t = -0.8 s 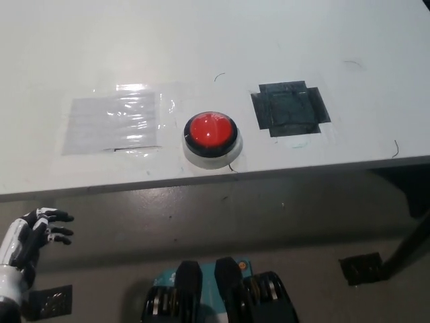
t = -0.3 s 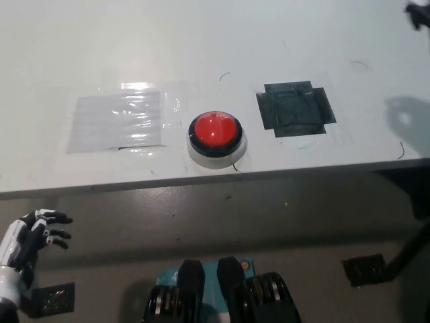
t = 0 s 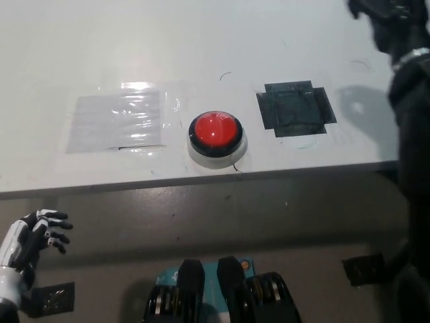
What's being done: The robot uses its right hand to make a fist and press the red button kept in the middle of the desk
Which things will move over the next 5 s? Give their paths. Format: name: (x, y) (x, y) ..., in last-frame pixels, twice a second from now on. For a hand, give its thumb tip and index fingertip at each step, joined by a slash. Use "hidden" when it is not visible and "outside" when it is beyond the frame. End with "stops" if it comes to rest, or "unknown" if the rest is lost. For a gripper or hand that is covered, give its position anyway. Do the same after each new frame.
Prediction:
left robot hand: (44, 219)/(68, 216) (47, 219)/(70, 216) (49, 217)/(74, 216) (50, 207)/(79, 208) (50, 197)/(80, 196) (50, 197)/(79, 195) (49, 201)/(78, 201) (48, 211)/(77, 211) (46, 218)/(74, 216) (43, 221)/(69, 218) (41, 220)/(64, 216)
right robot hand: (353, 0)/(347, 0) (237, 19)/(229, 13) (173, 55)/(163, 44) (191, 108)/(181, 96) (204, 133)/(196, 119) (205, 138)/(197, 123) (202, 126)/(194, 112) (206, 52)/(193, 36) (327, 22)/(319, 14) (400, 4)/(395, 0) outside

